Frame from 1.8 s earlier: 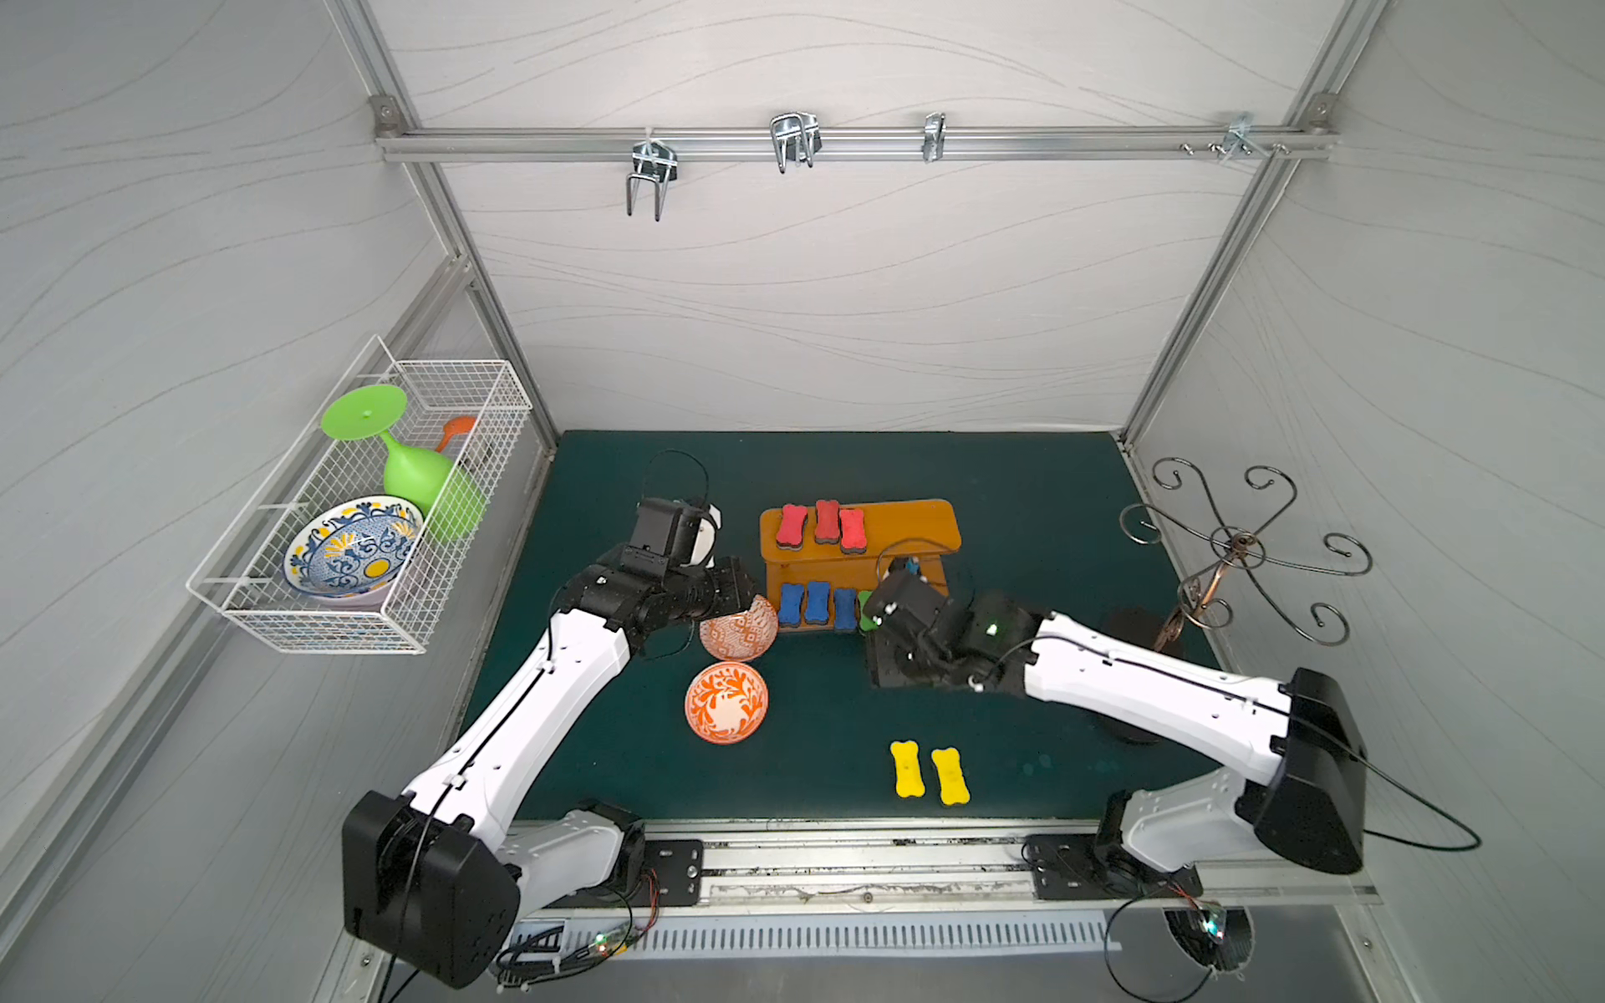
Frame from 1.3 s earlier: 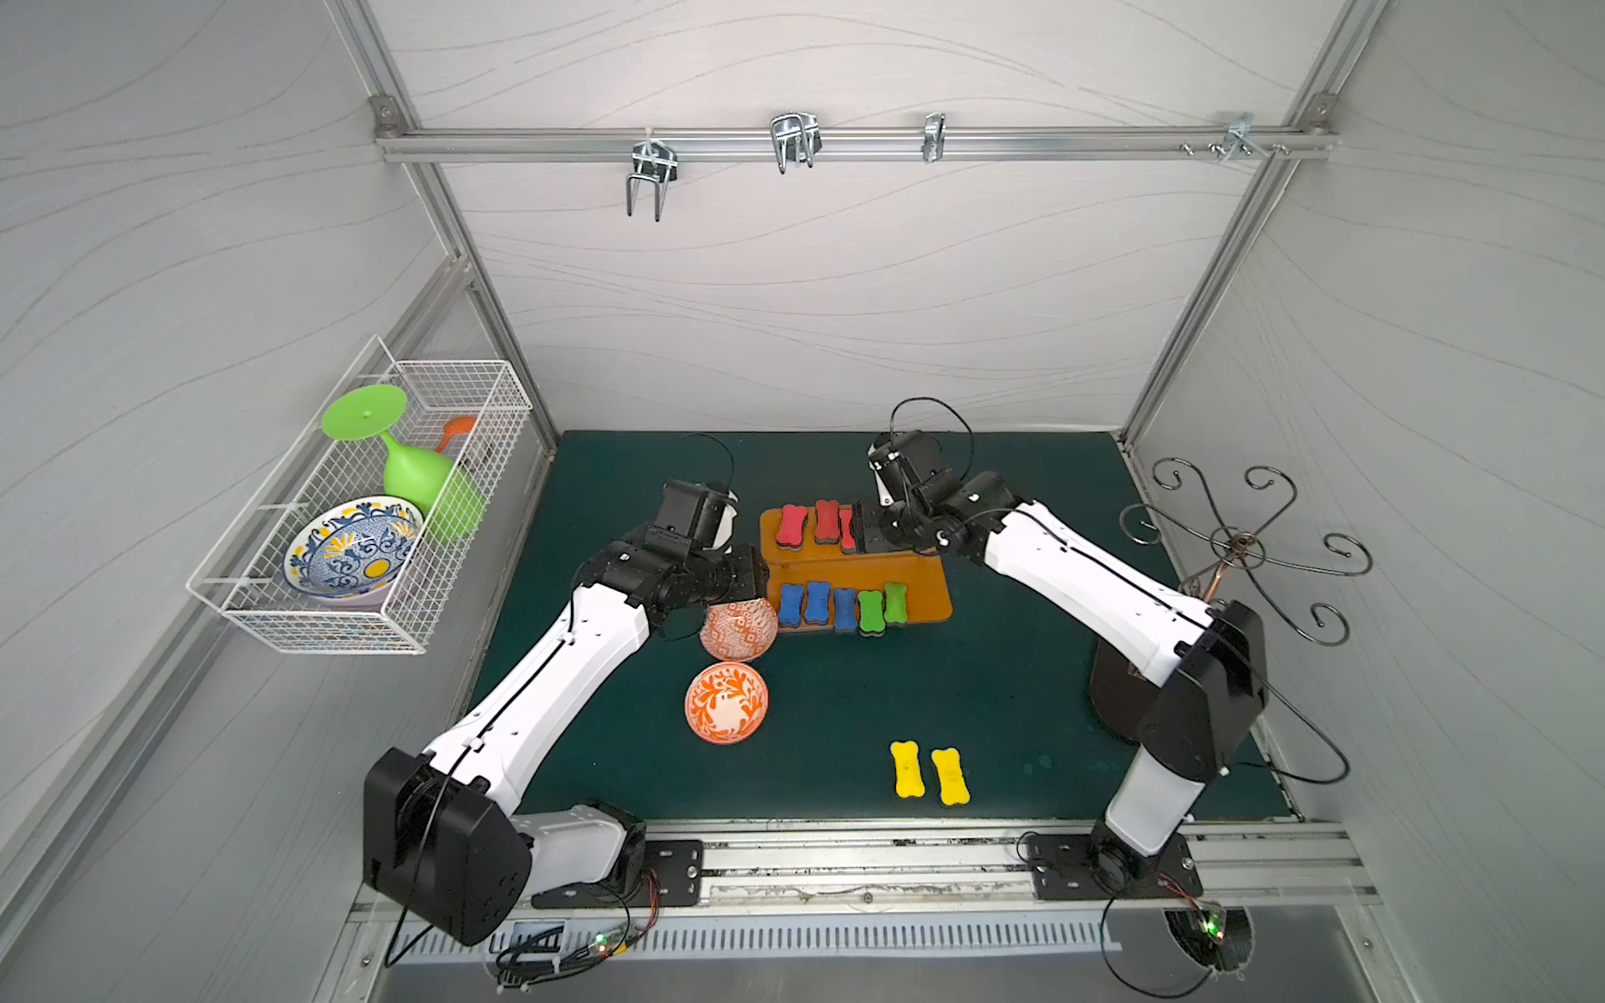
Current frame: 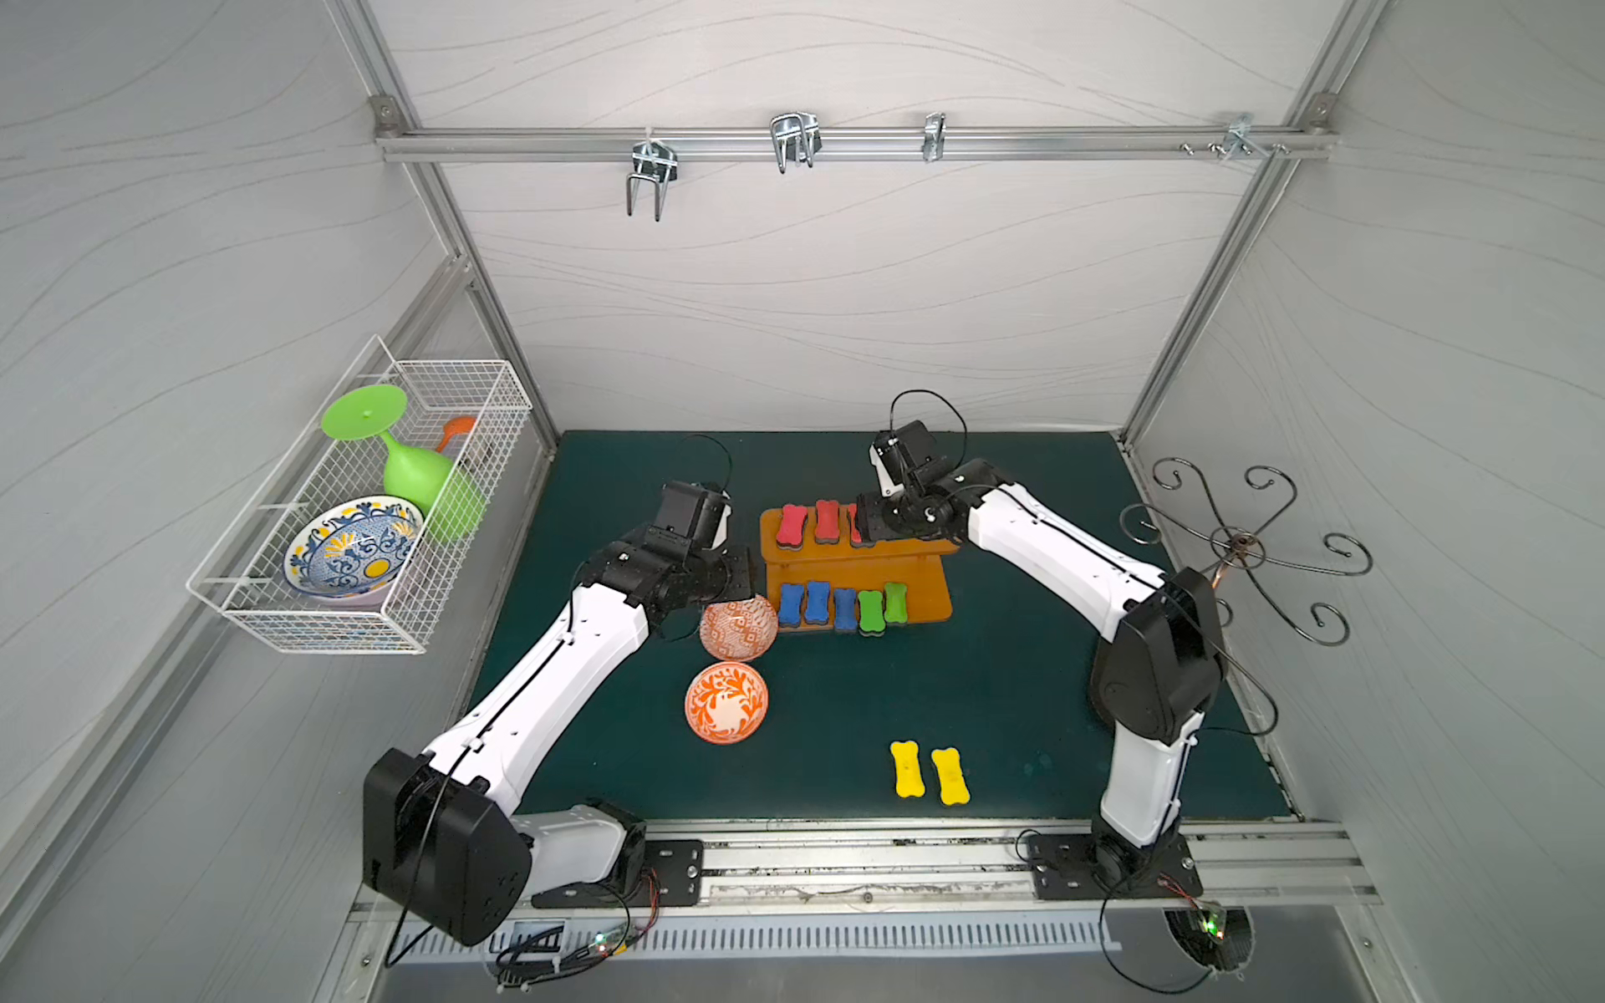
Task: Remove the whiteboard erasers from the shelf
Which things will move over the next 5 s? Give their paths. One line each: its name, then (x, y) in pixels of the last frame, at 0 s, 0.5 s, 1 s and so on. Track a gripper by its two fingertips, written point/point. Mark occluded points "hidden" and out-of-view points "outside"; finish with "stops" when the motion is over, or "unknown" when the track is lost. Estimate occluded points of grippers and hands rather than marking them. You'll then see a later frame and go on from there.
red eraser: (858, 527) (868, 524) (868, 524) hidden hidden hidden (865, 767) stops
robot's right gripper: (861, 521)/(894, 517) (851, 506)/(888, 499) (854, 520)/(885, 513) (864, 551)/(885, 546) (879, 723)/(902, 719) (855, 758)/(879, 754) (851, 761)/(887, 754) (836, 584)/(876, 580) (811, 515)/(854, 510) stops

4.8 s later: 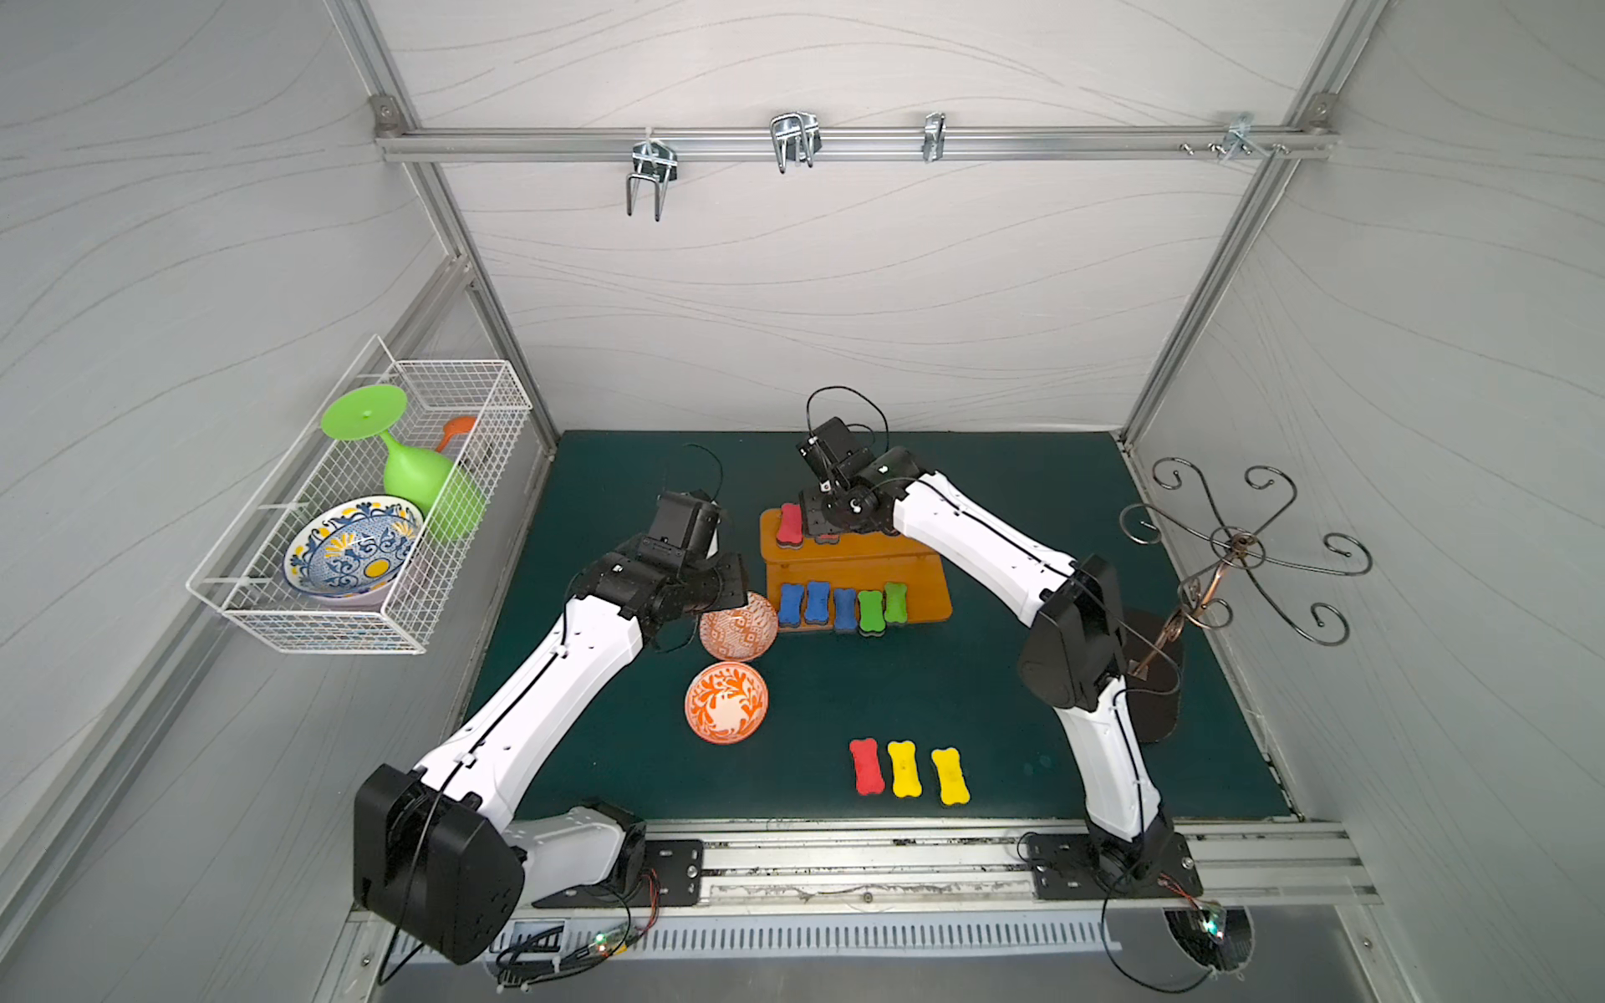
red eraser: (828, 519) hidden hidden (835, 750) (830, 765) stops
robot's left gripper: (717, 582)/(745, 579) (715, 582)/(743, 578) (709, 580)/(737, 576) (705, 579)/(733, 574) (705, 579)/(733, 574) (710, 574)/(739, 571) (749, 526)/(783, 525) (781, 506)/(819, 511) (781, 522)/(806, 526) (785, 525)/(802, 528) (782, 618)/(800, 621)
robot's right gripper: (811, 516)/(845, 511) (824, 519)/(841, 517) (838, 667)/(858, 662) (821, 742)/(841, 736) (819, 765)/(843, 758) (811, 719)/(850, 706) (879, 655)/(917, 639) (897, 636)/(933, 625) (896, 634)/(930, 623) (900, 628)/(935, 617) (924, 612)/(959, 599)

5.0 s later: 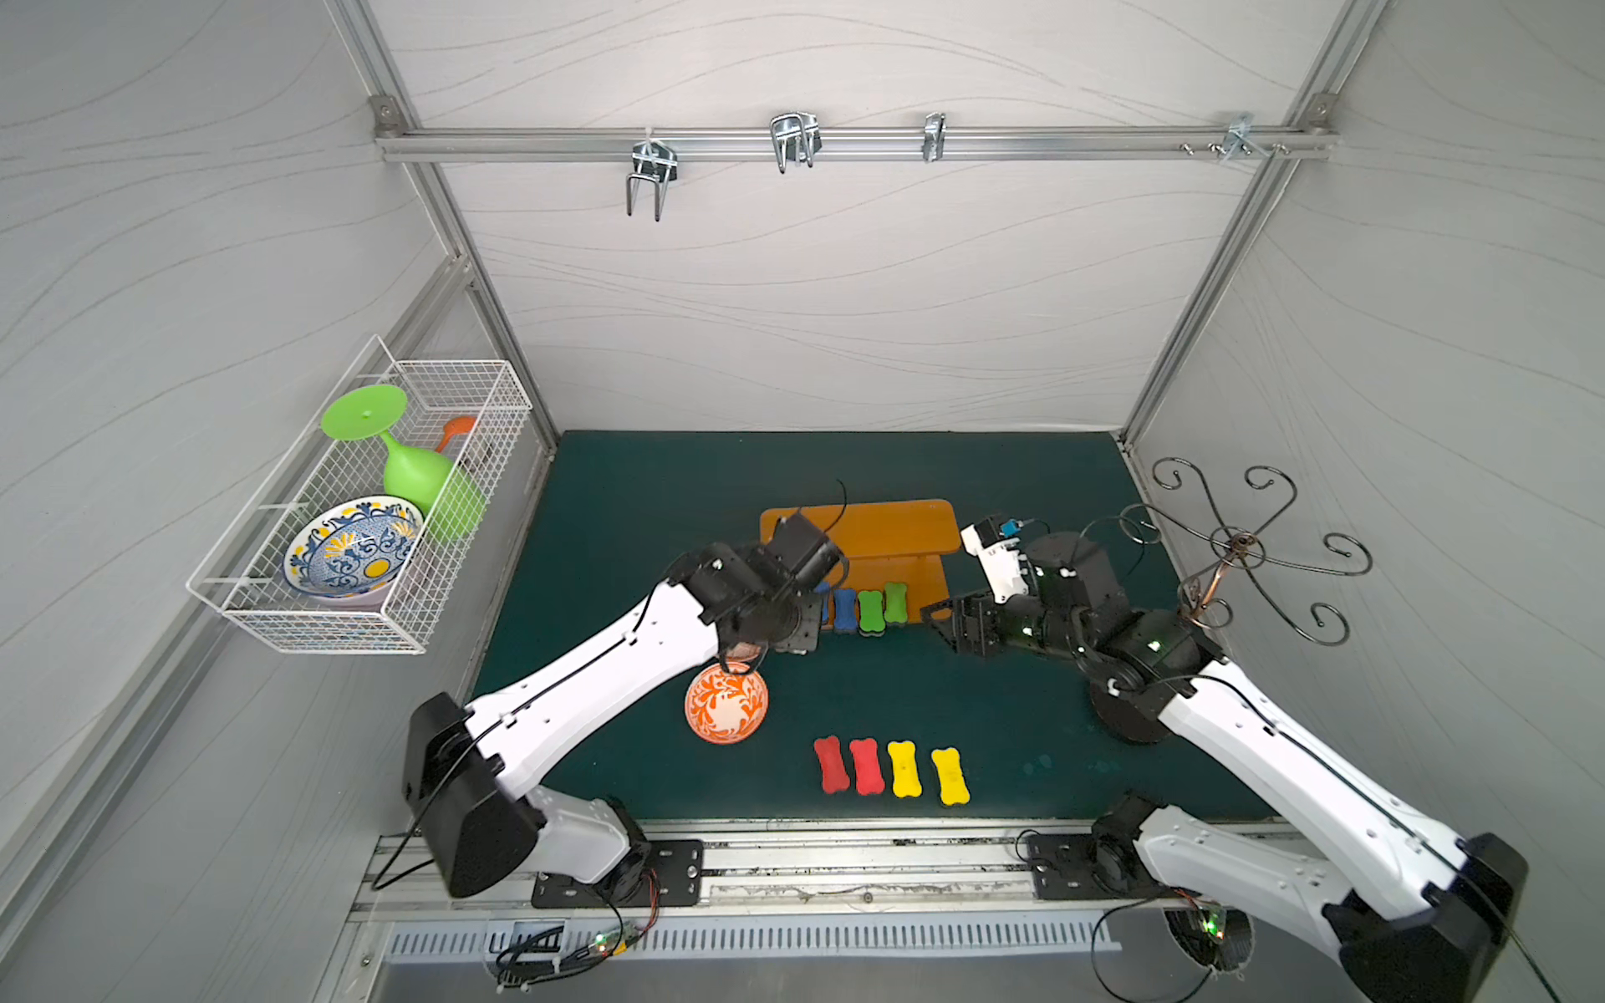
robot's left gripper: (782, 618)/(800, 621) (780, 729)/(798, 731) (783, 744)/(801, 746) (789, 752)/(806, 754) (776, 745)/(813, 752) (787, 571)/(820, 565) (758, 567)/(789, 554) (770, 559)/(795, 548) (767, 554)/(788, 546) stops
robot's right gripper: (924, 612)/(959, 599) (942, 624)/(977, 610) (944, 625)/(979, 611) (943, 625)/(978, 611) (943, 623)/(982, 609) (951, 579)/(994, 578) (941, 556)/(970, 562) (927, 533)/(949, 537) (928, 547)/(950, 550) (912, 581)/(927, 582) (908, 579)/(922, 581)

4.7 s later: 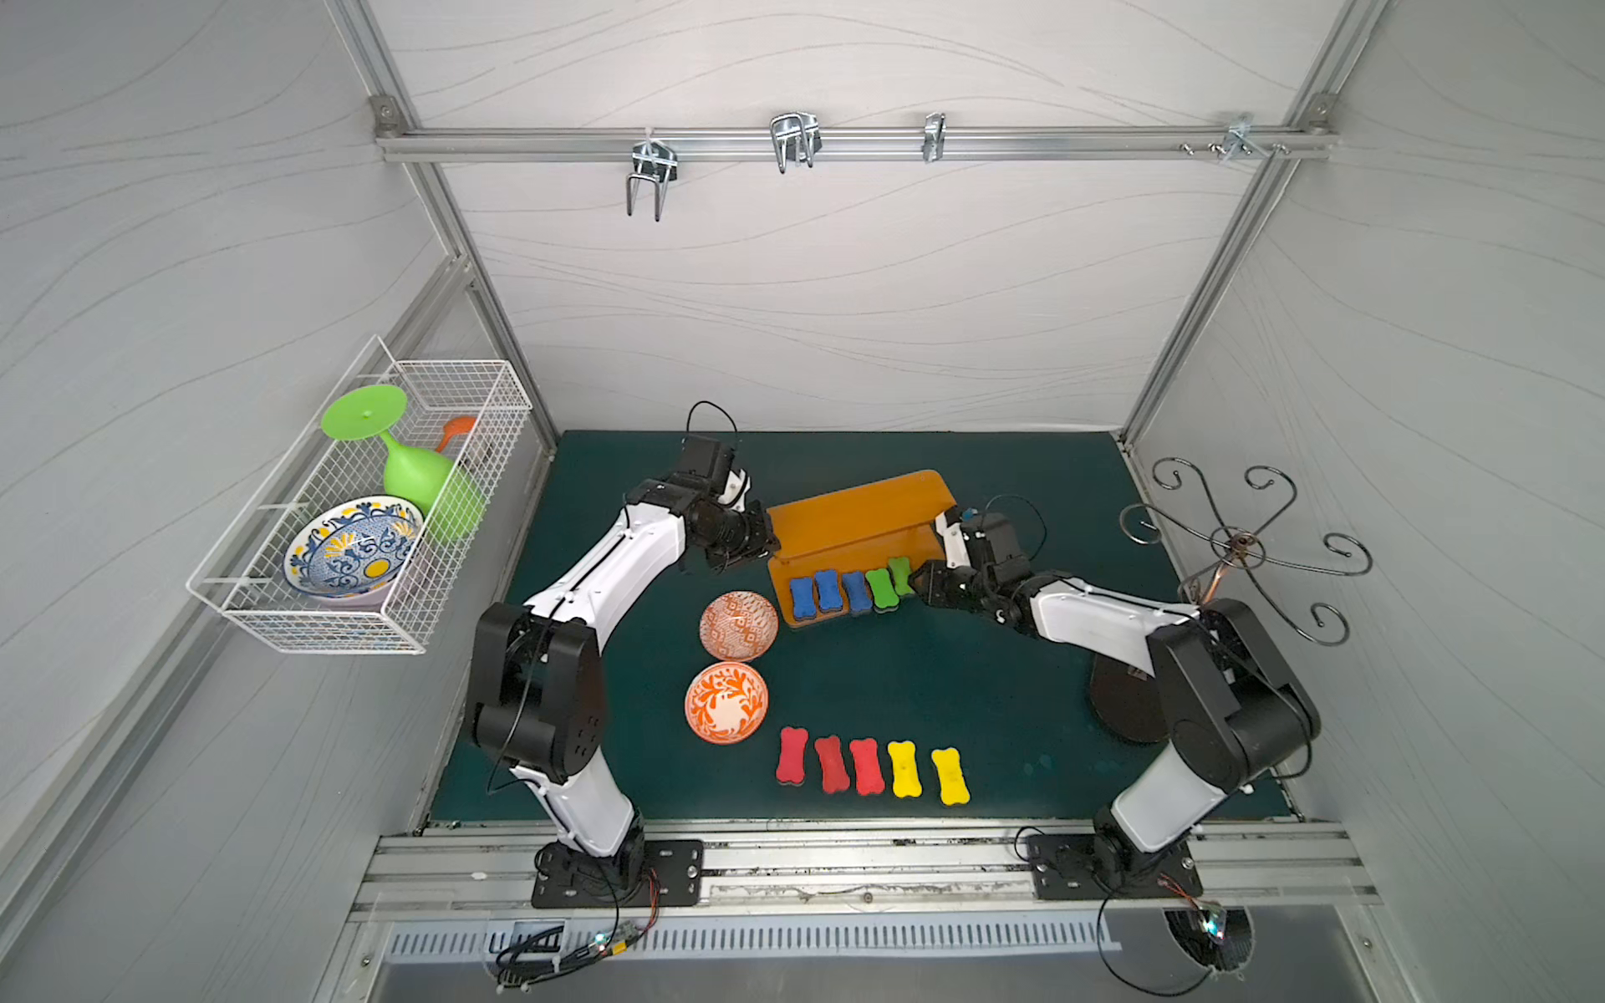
green eraser: (903, 577) (903, 573) (903, 569) (903, 566) (907, 567) (922, 614) (929, 681) (937, 697) stops
robot's right gripper: (911, 580)/(925, 580) (907, 581)/(922, 583) (906, 574)/(922, 577) (909, 570)/(914, 571) (917, 571)/(918, 571) (942, 615)/(942, 615) (949, 686)/(949, 686) (946, 700)/(961, 700) (908, 603)/(933, 603) (888, 574)/(912, 574) (881, 573)/(904, 573)

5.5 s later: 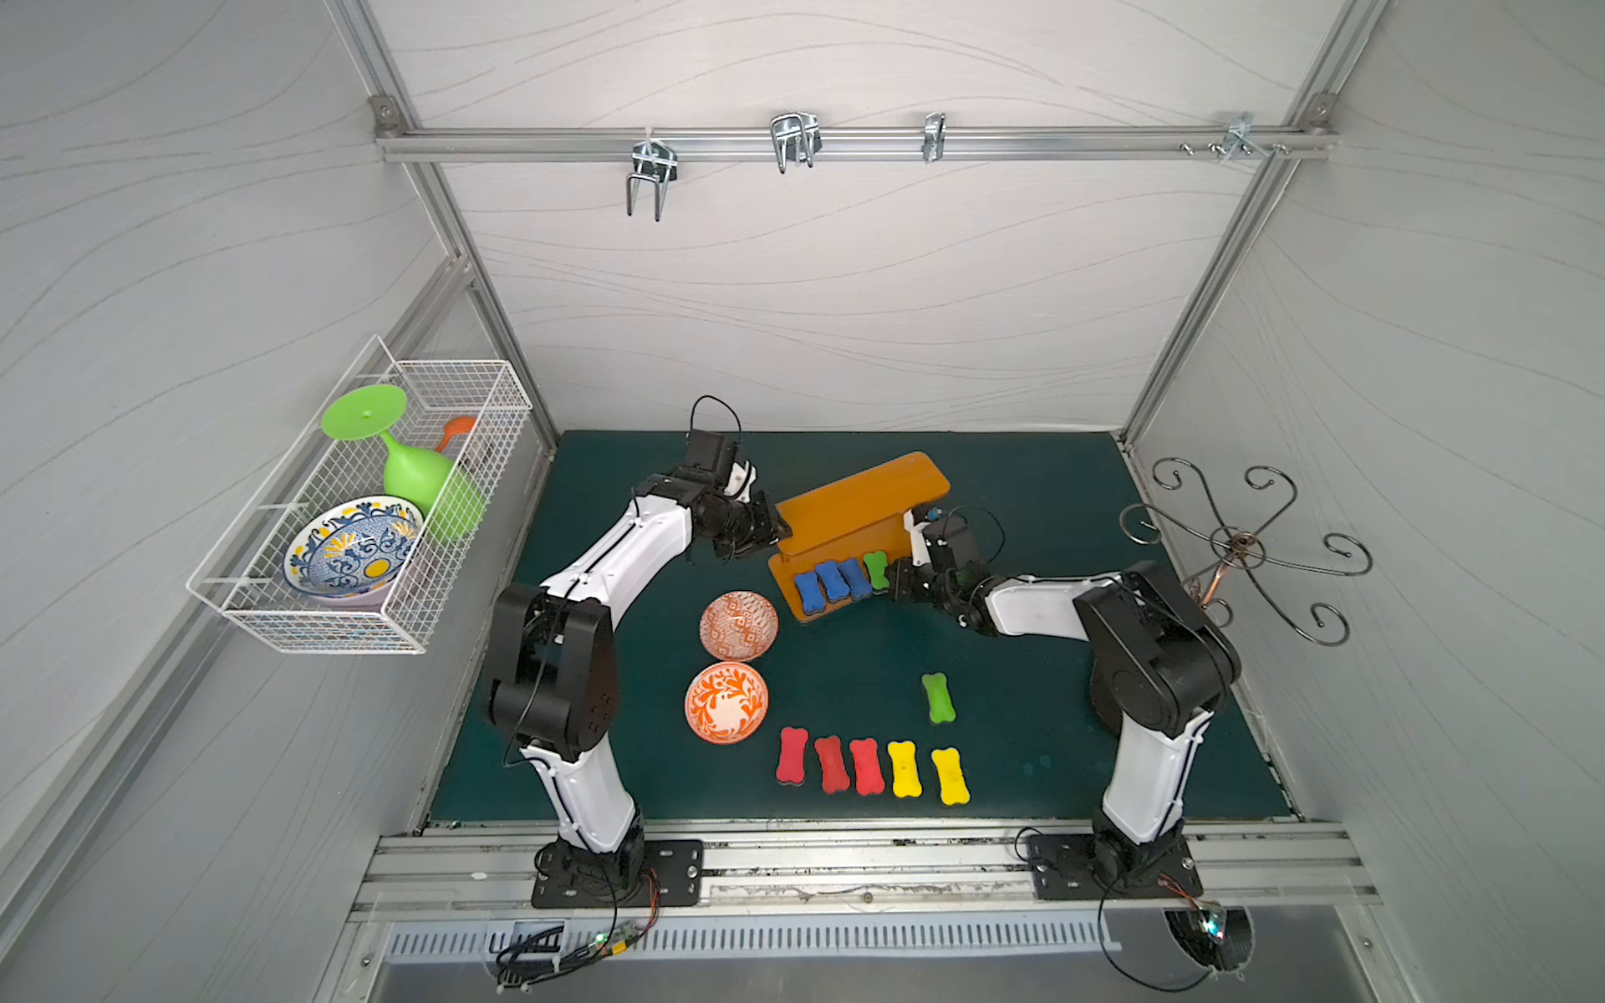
green eraser: (875, 572) (888, 574) (891, 646) (893, 689) (897, 705) stops
blue eraser: (853, 579) (853, 579) (853, 579) (853, 579) (853, 579) (853, 577) (853, 573) (855, 571) (855, 570) (860, 569) (864, 614)
robot's right gripper: (891, 570)/(892, 570) (902, 574)/(902, 574) (907, 641)/(907, 641) (914, 704)/(914, 704) (896, 665)/(921, 664) (888, 575)/(910, 577) (878, 571)/(897, 575) (869, 565)/(888, 570) (863, 567)/(874, 569) (866, 567)/(867, 567) (886, 583)/(886, 583)

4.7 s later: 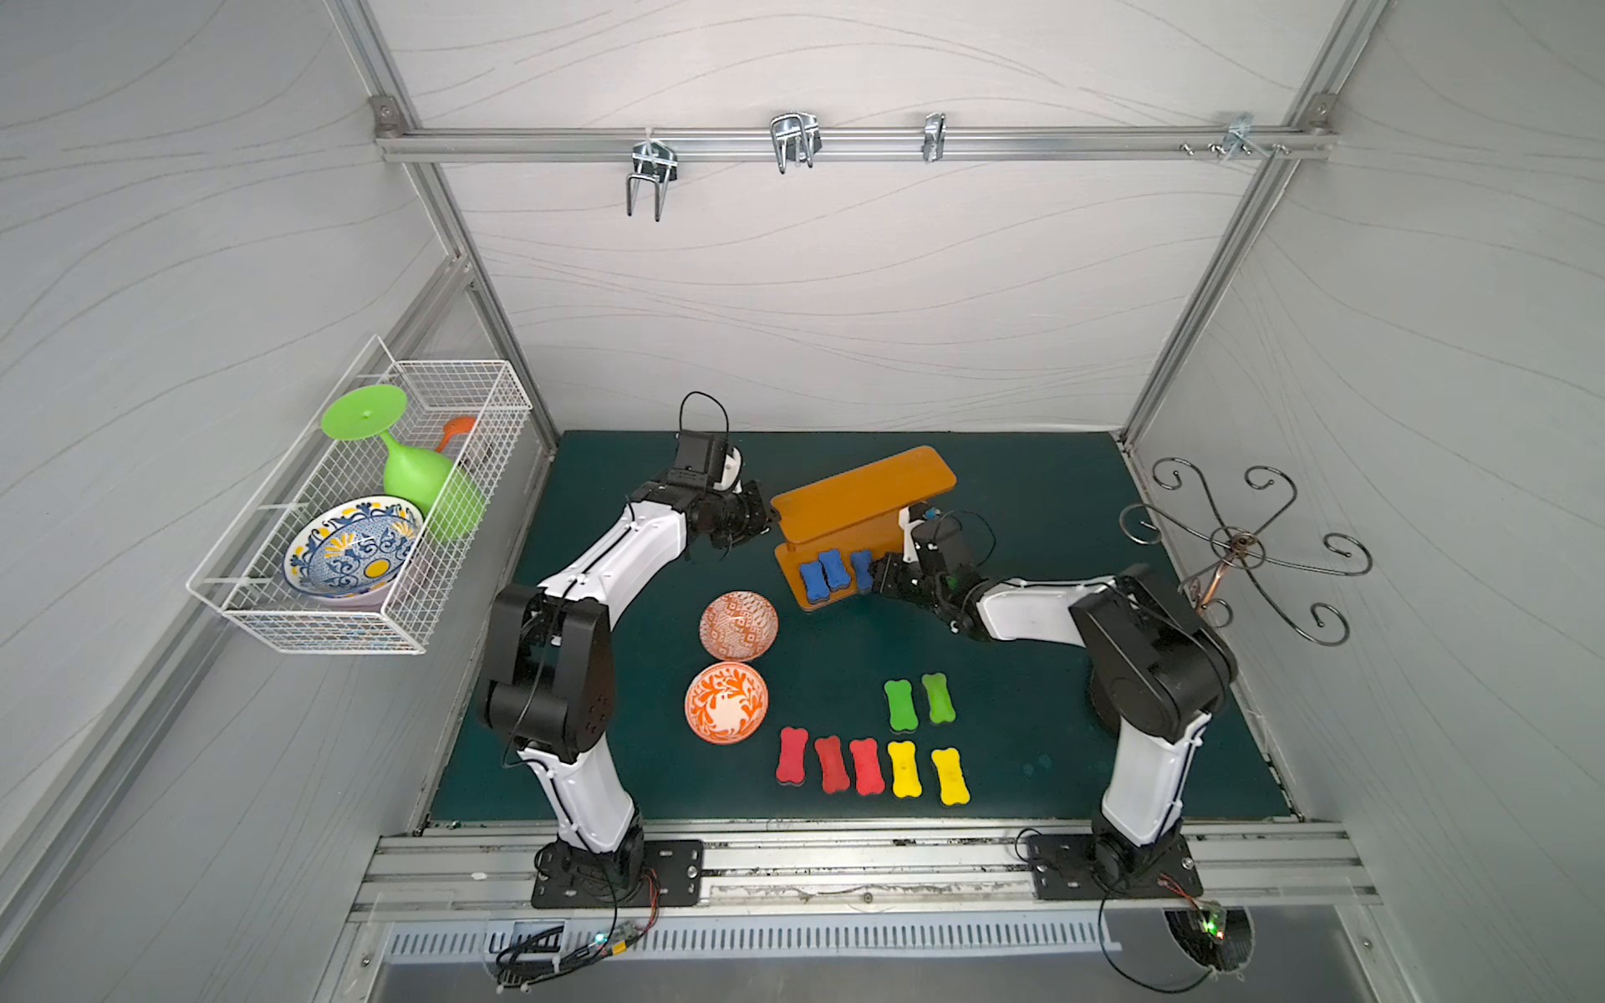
blue eraser: (863, 569) (865, 644) (861, 684) (860, 700) stops
robot's right gripper: (872, 567)/(872, 567) (880, 635)/(880, 635) (877, 685)/(877, 685) (868, 699)/(881, 701) (862, 705)/(881, 707) (856, 707)/(877, 708) (850, 589)/(873, 588) (845, 570)/(865, 572) (842, 567)/(861, 571) (846, 564)/(853, 565) (855, 564)/(856, 564)

